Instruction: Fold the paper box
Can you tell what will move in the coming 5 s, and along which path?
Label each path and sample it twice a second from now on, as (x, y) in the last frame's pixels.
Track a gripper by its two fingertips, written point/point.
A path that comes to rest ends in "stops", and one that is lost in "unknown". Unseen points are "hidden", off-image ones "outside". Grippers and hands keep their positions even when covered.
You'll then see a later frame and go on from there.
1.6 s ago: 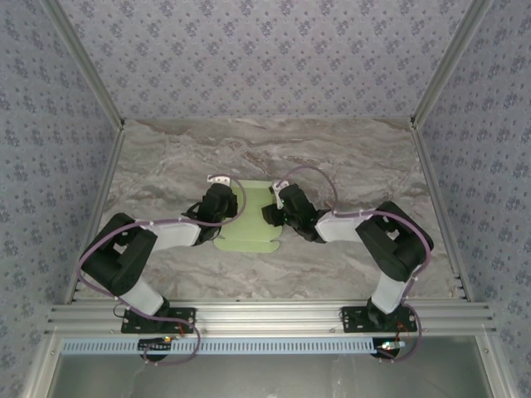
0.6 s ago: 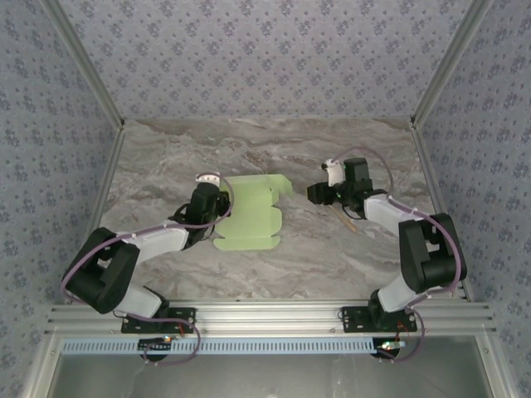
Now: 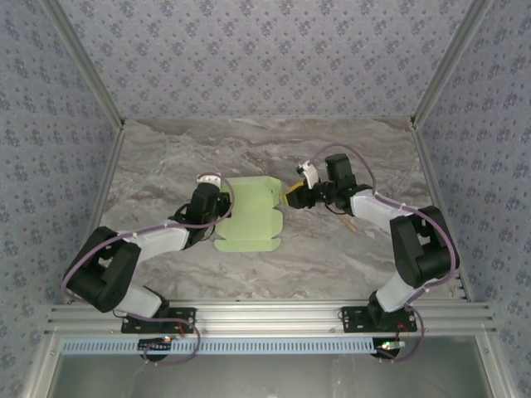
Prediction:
robot's right gripper: (284, 196)/(290, 191) (275, 199)/(280, 194) (269, 197)/(275, 190) (268, 196)/(276, 187) (267, 194)/(274, 186) (269, 186)/(275, 181) (274, 180)/(279, 178) (278, 182)/(283, 181) (274, 185)/(285, 182) (265, 193)/(283, 186) (275, 184)/(296, 175)

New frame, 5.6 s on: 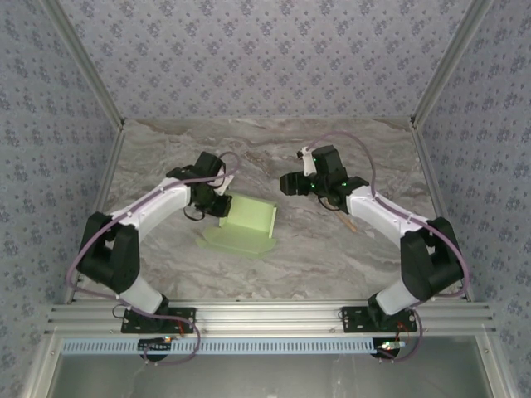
robot's left gripper: (224, 211)/(226, 212) (224, 221)/(227, 222) (226, 211)/(235, 215) (230, 199)/(242, 204) (184, 190)/(200, 189) (176, 230)/(190, 223) (181, 227)/(194, 221) (180, 234)/(193, 227) (183, 236)/(196, 230) (186, 237)/(199, 231) (191, 239)/(204, 234)
robot's right gripper: (282, 182)/(300, 179) (279, 190)/(296, 187) (281, 193)/(298, 191) (280, 198)/(296, 195) (275, 223)/(287, 219) (266, 238)/(277, 232) (264, 227)/(273, 224) (265, 228)/(269, 227) (272, 224)/(274, 223) (269, 223)/(278, 219) (265, 219)/(281, 214)

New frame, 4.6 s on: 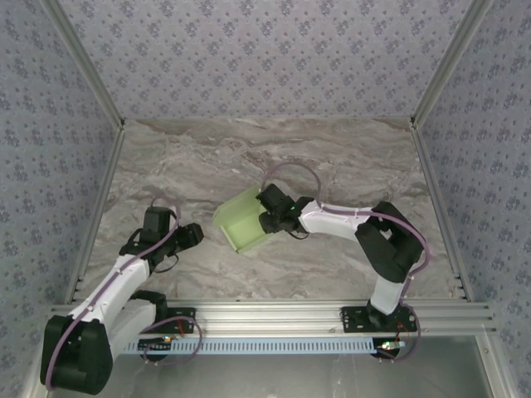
robot's left gripper: (186, 237)/(199, 232) (193, 241)/(206, 236) (208, 243)/(218, 236) (212, 244)/(222, 238) (213, 244)/(223, 238) (218, 241)/(225, 236) stops
robot's right gripper: (267, 222)/(278, 217) (269, 217)/(284, 212) (276, 214)/(284, 213) (273, 213)/(276, 213) (273, 214)/(275, 215) (270, 216)/(272, 216) (269, 217)/(271, 216) (267, 217)/(269, 216) (268, 219)/(271, 217) (265, 220)/(273, 215) (274, 220)/(286, 215)

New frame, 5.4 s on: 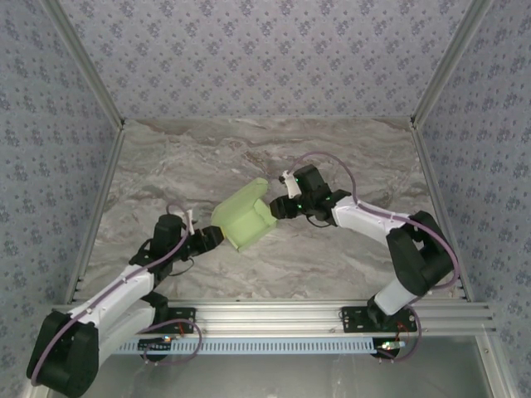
robot's left gripper: (214, 237)/(224, 233) (219, 240)/(226, 236) (221, 236)/(227, 233) stops
robot's right gripper: (272, 208)/(283, 204) (269, 212)/(277, 210) (269, 214)/(272, 213) (266, 214)/(269, 213) (267, 219)/(270, 217) (265, 219)/(272, 216) (259, 215)/(274, 209) (266, 210)/(273, 207) (267, 212)/(272, 211) (266, 212)/(269, 211) (263, 210)/(265, 209)

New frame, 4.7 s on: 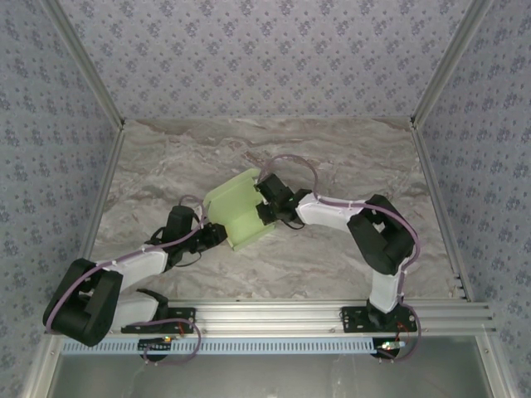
light green paper box: (240, 209) (238, 208) (241, 210) (241, 209) (242, 209) (243, 210) (244, 212) (248, 214) (249, 218) stops
robot's right gripper: (264, 211)/(267, 210) (262, 209)/(264, 208) (264, 213)/(265, 212) (265, 213)/(267, 211) (265, 214)/(267, 213) (265, 216)/(268, 212) (261, 225)/(271, 215) (260, 225)/(275, 214) (272, 228)/(287, 220) (282, 219)/(288, 219) (277, 221)/(281, 221)

